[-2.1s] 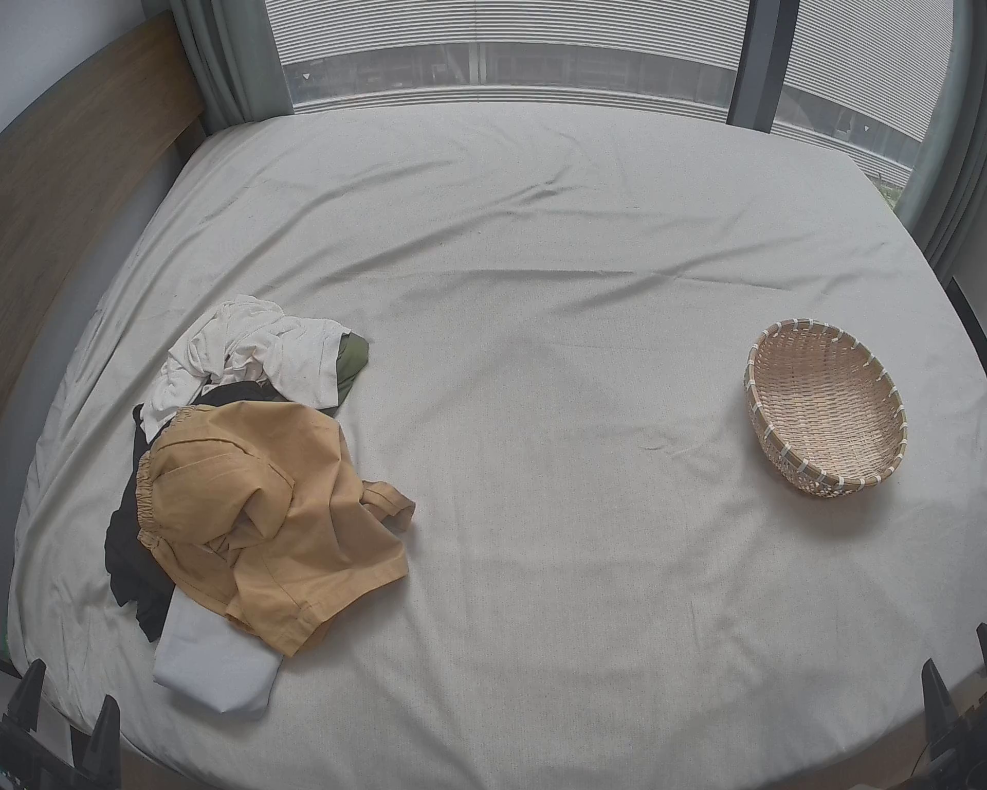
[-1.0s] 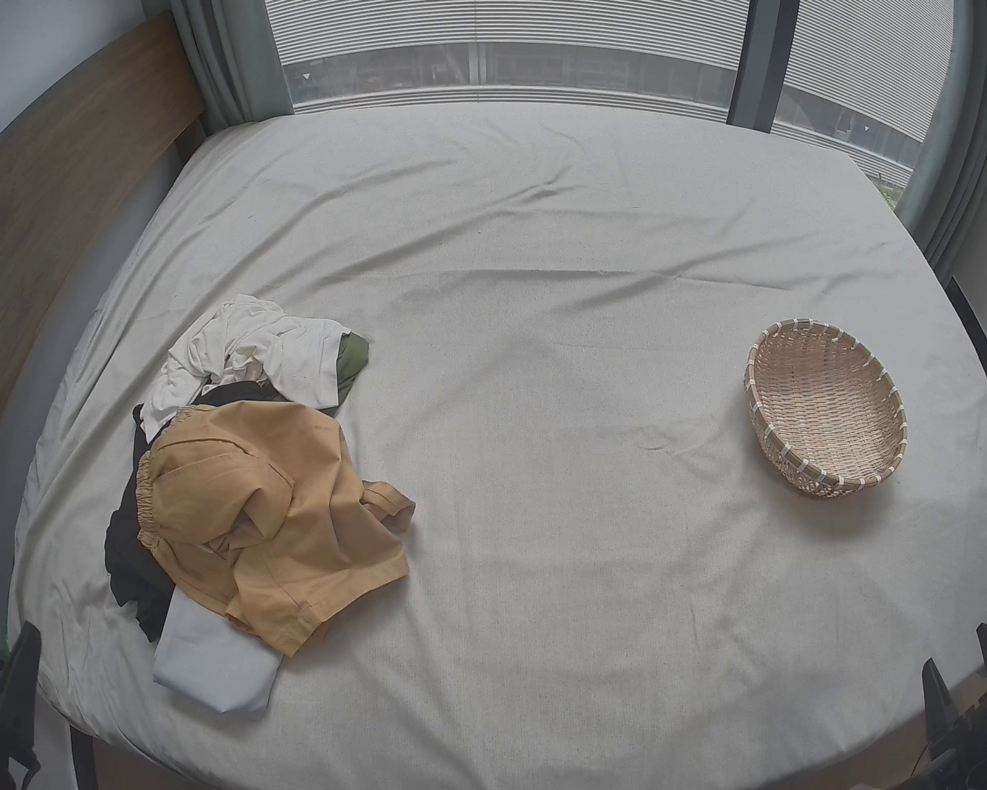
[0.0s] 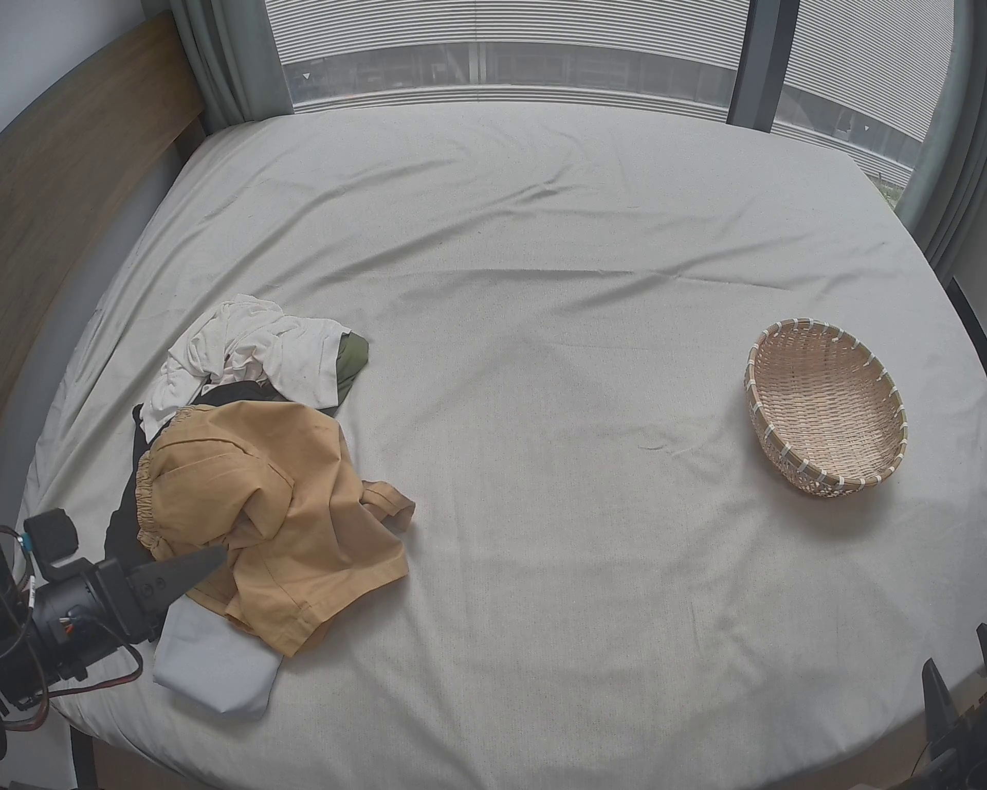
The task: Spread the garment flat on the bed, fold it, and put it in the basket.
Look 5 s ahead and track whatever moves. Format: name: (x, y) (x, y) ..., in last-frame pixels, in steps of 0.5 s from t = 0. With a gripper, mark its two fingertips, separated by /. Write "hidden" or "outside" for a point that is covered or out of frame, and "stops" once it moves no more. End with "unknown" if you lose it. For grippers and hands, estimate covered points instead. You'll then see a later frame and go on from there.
tan drawstring shorts: (268, 517) (268, 517) (268, 517) (268, 517) (268, 517) (268, 517) (270, 515) (273, 511) (315, 495) (401, 507) (497, 525)
robot's left gripper: (180, 571)/(224, 554) (221, 612)/(270, 587) (250, 626)/(301, 603) (271, 659)/(323, 640) (276, 637)/(326, 617) (277, 648)/(326, 627) (281, 629)/(330, 608) (305, 604)/(310, 602) (377, 551)/(382, 548) (481, 538)/(487, 536) (577, 563)/(584, 563)

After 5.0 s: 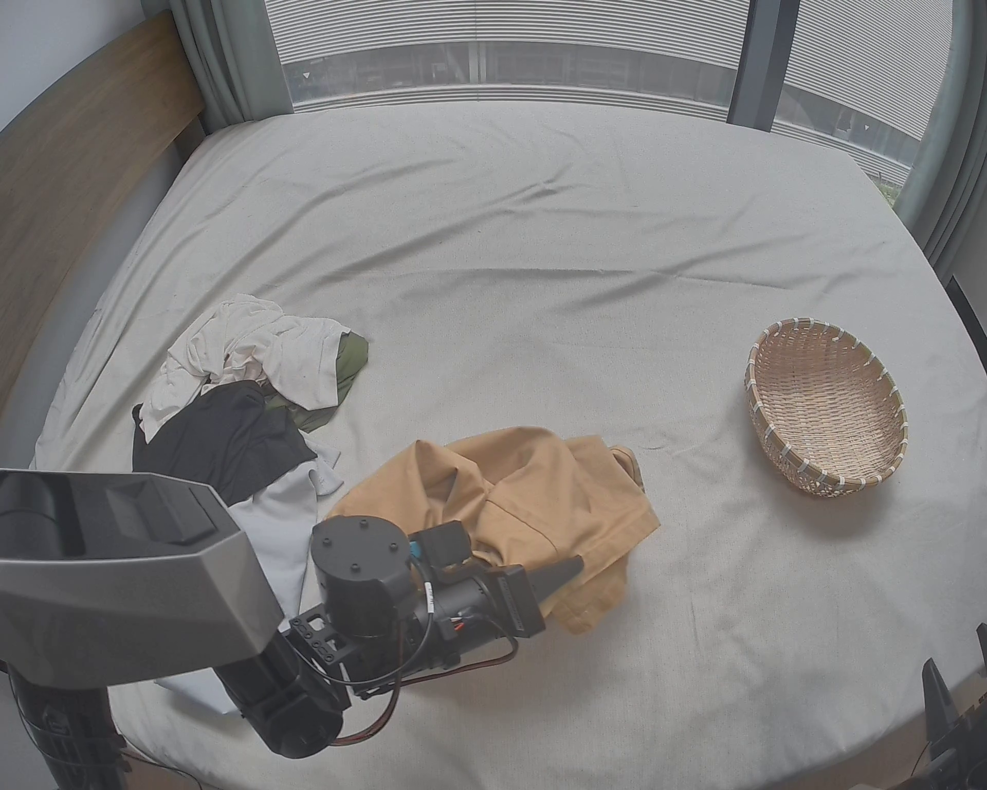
tan drawstring shorts: (497, 525) (504, 541) (506, 557) (507, 569) (507, 569) (507, 569) (507, 568) (507, 566) (507, 564) (507, 562) (503, 552)
robot's left gripper: (577, 563)/(584, 563) (587, 588)/(617, 586) (517, 621)/(585, 620) (426, 587)/(490, 583) (347, 605)/(403, 597) (338, 635)/(393, 622) (362, 595)/(415, 576) (355, 506)/(398, 470) (367, 498)/(409, 461) (388, 479)/(391, 477) (383, 429)/(386, 428)

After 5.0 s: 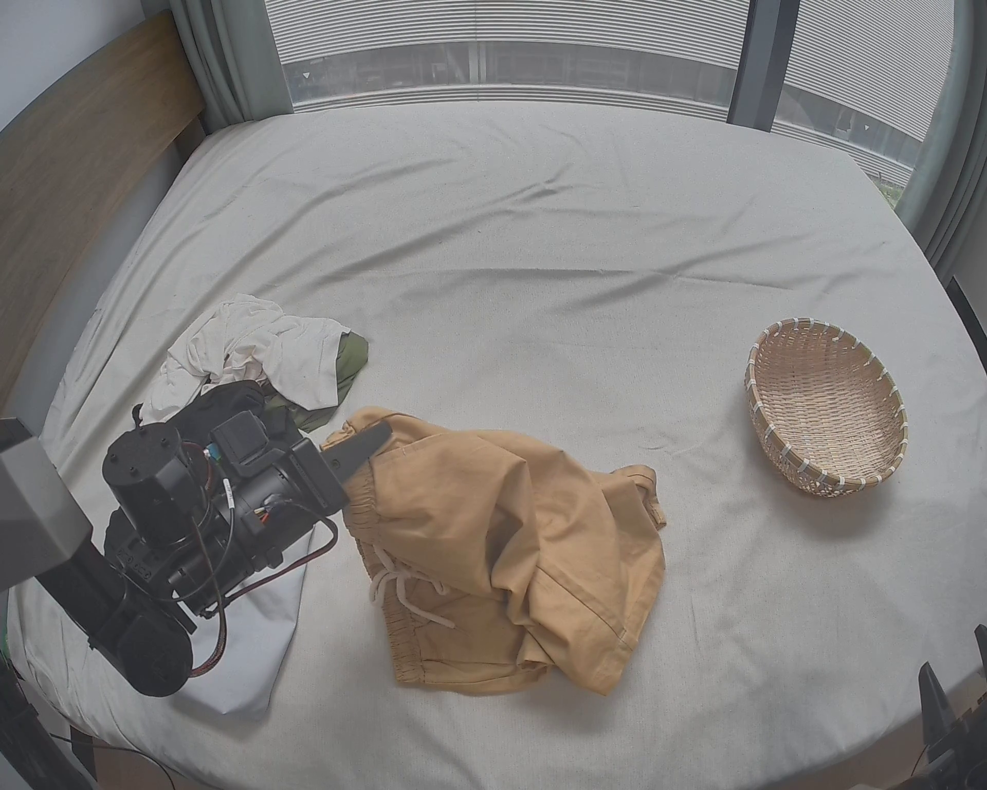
robot's left gripper: (383, 429)/(386, 428) (383, 458)/(386, 458) (384, 460)/(387, 460) (383, 457)/(386, 457) (383, 456)/(386, 456) (379, 454)/(383, 454) (376, 452)/(380, 453) (377, 450)/(380, 450) (369, 452)/(373, 453) (339, 507)/(342, 507) (333, 507)/(336, 508)
robot's right gripper: (930, 659)/(981, 624) (946, 646)/outside (982, 556)/(985, 537) (840, 541)/(853, 546) (713, 563)/(753, 573) (637, 618)/(686, 628) (603, 631)/(651, 642) (594, 620)/(625, 629) (657, 577)/(660, 579) (698, 526)/(700, 528) (668, 516)/(696, 539)

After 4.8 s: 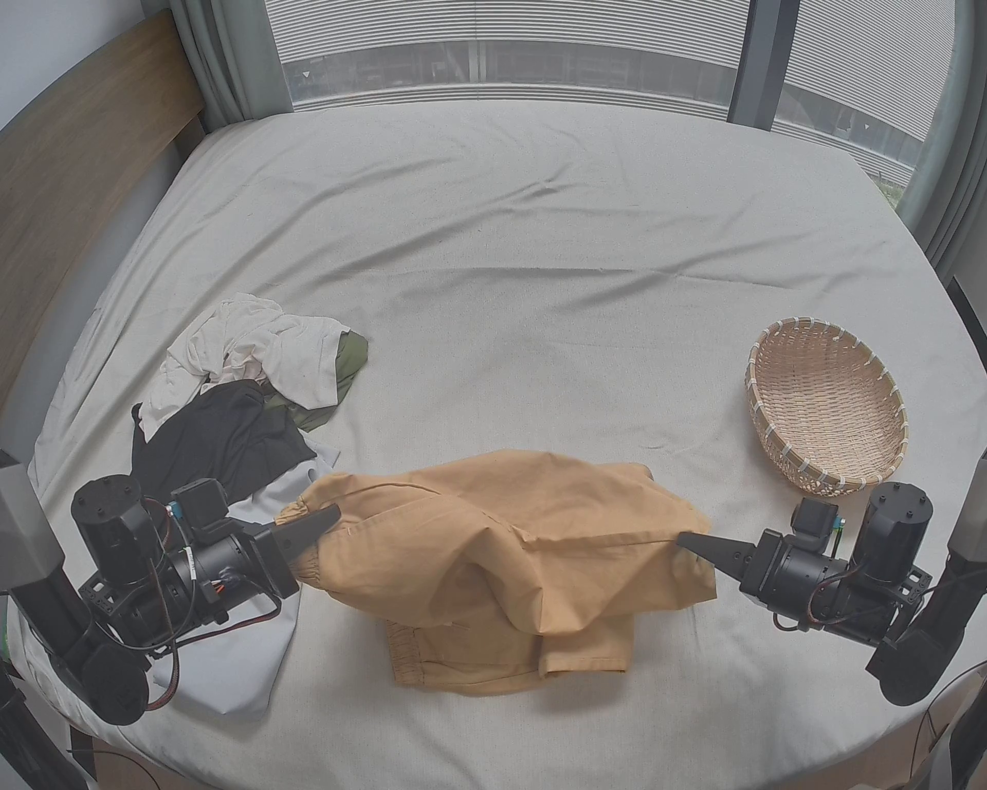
robot's left gripper: (333, 509)/(336, 509) (333, 506)/(336, 506) (335, 500)/(338, 500) (335, 488)/(338, 488) (334, 487)/(337, 488) (334, 487)/(337, 487) (333, 486)/(336, 487) (323, 484)/(326, 484) (323, 483)/(326, 483) (323, 483)/(326, 483) (331, 465)/(333, 466)
robot's right gripper: (679, 529)/(694, 542) (661, 512)/(691, 537) (627, 552)/(660, 571) (620, 539)/(651, 558) (643, 516)/(665, 533) (610, 572)/(647, 572) (617, 576)/(638, 576) (642, 580)/(645, 580) (609, 604)/(646, 598) (630, 602)/(631, 602) (673, 532)/(675, 532)

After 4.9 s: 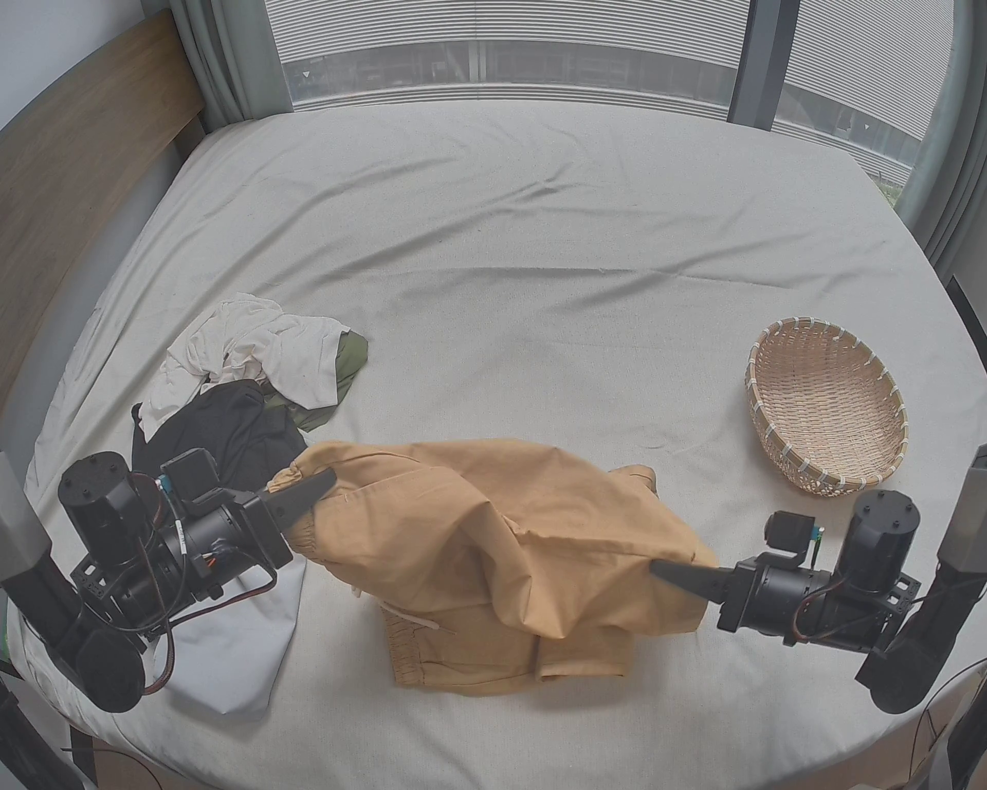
tan drawstring shorts: (498, 555) (496, 508) (498, 468) (506, 455) (511, 444) (514, 444) (512, 452) (508, 467) (504, 478) stops
robot's left gripper: (329, 471)/(332, 471) (294, 379)/(296, 379) (258, 341)/(259, 341) (270, 343)/(271, 343) (294, 300)/(295, 299) (327, 303)/(329, 301) (339, 314)/(357, 299) (317, 338)/(360, 303) (312, 422)/(360, 397) (313, 495)/(358, 486) (323, 500)/(369, 493)
robot's right gripper: (660, 553)/(661, 552) (734, 423)/(735, 424) (783, 350)/(784, 351) (794, 322)/(794, 323) (763, 280)/(764, 282) (727, 278)/(729, 279) (702, 277)/(715, 290) (696, 310)/(725, 335) (694, 412)/(724, 431) (665, 500)/(703, 514) (650, 502)/(691, 514)

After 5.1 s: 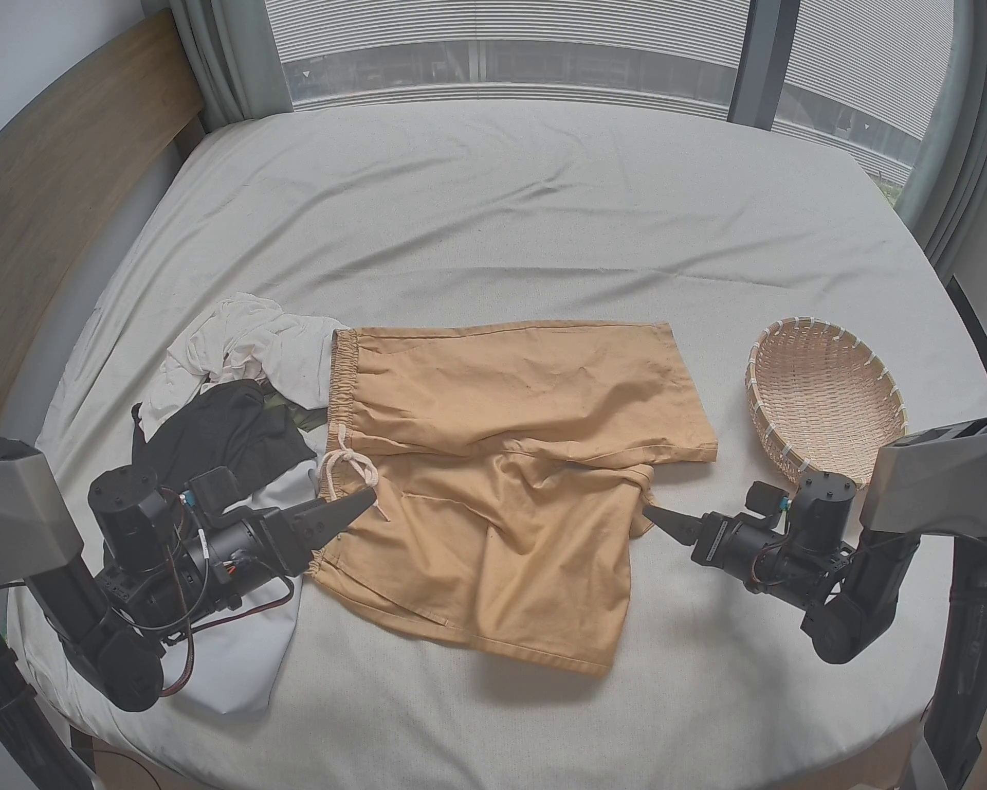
robot's right gripper: (647, 506)/(690, 515) (646, 507)/(672, 512) (661, 507)/(663, 507) (703, 513)/(705, 513) (728, 465)/(730, 466) (701, 451)/(732, 464) (678, 523)/(722, 537) (640, 532)/(681, 553) (644, 539)/(682, 564) (680, 532)/(707, 562) (677, 576)/(716, 592)

